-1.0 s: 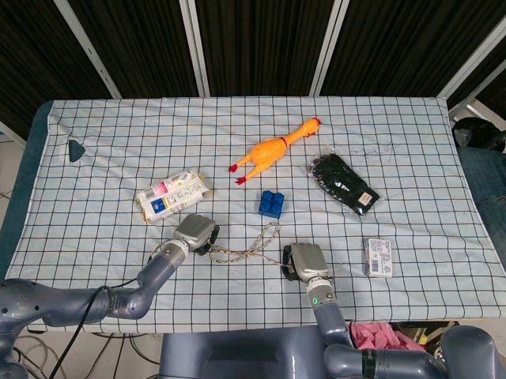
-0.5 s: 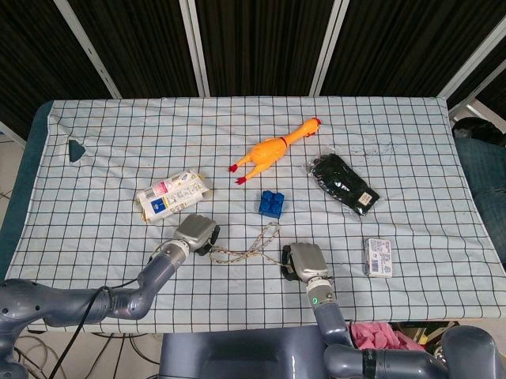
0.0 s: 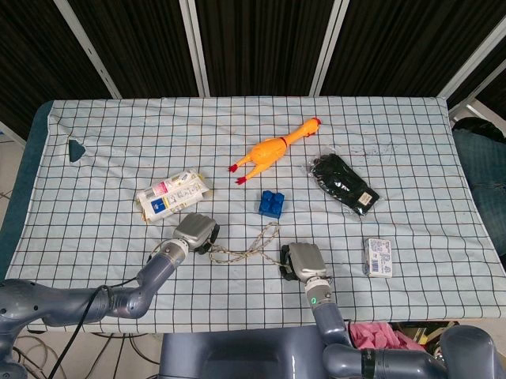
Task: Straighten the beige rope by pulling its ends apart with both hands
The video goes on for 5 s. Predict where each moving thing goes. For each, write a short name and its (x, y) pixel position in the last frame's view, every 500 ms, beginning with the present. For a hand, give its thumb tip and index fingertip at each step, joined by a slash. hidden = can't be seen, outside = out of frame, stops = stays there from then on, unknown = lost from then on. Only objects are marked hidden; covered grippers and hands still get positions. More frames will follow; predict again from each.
beige rope: (249, 249) (248, 249) (257, 243) (270, 230) (271, 225) (273, 226) (274, 228) (274, 231) stops
left robot hand: (210, 245)/(212, 242) (208, 242)/(210, 238) (196, 231)/(199, 229) (176, 219)/(178, 216) (155, 217)/(157, 214) (145, 225)/(148, 222) (142, 232)/(144, 228) (142, 235)/(144, 231) (145, 244)/(146, 233) (139, 235)/(149, 201) (93, 240)/(96, 195)
right robot hand: (281, 268)/(283, 264) (287, 265)/(288, 261) (313, 256)/(314, 252) (352, 241)/(353, 237) (381, 231)/(383, 227) (396, 227)/(398, 223) (405, 228)/(407, 224) (409, 230)/(411, 227) (402, 243)/(407, 224) (405, 237)/(414, 196) (415, 240)/(428, 187)

